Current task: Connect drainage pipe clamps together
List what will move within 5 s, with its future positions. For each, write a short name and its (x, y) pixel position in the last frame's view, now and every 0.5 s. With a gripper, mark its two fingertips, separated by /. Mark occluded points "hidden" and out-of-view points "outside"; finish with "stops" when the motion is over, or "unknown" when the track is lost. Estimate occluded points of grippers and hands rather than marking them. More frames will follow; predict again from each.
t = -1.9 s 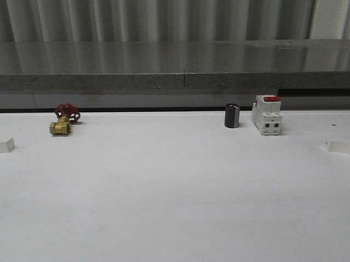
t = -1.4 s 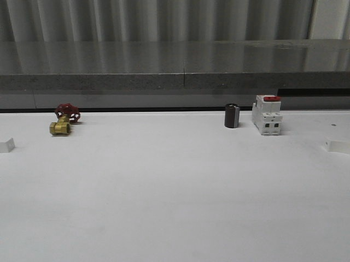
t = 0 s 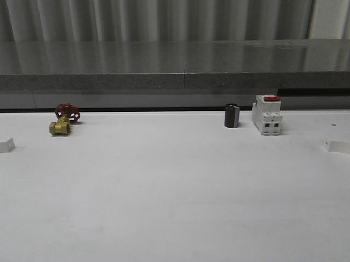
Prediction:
white half-ring pipe clamp: (4, 146) (4, 146) (5, 146) (6, 145) (9, 131) (65, 128) (130, 139) (154, 157) (160, 172) (160, 175) (160, 175)
robot's left gripper: outside outside outside outside outside (30, 135)/(41, 135) (109, 139)/(119, 139) (134, 164)/(145, 164) (128, 162)/(163, 160) (141, 82)/(155, 81) (36, 58)/(36, 58)

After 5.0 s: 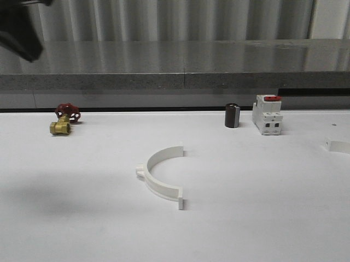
white half-ring pipe clamp: (340, 147) (340, 147) (340, 147) (340, 147) (340, 147) (340, 147) (340, 147) (340, 147) (339, 139) (319, 136) (265, 147)
robot's left gripper: (36, 58)/(36, 58) outside outside outside outside outside outside outside outside stops
robot's right gripper: outside outside outside outside outside outside outside outside outside outside (281, 150)/(297, 151)

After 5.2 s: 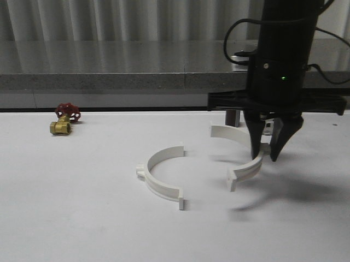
white half-ring pipe clamp: (242, 156) (217, 167) (211, 175) stops
robot's right gripper: (256, 158)/(271, 159) (232, 170)/(247, 171) (225, 177)/(239, 179) (221, 177)/(240, 180) (213, 150)/(249, 149) (296, 109)/(296, 109) outside outside outside outside outside

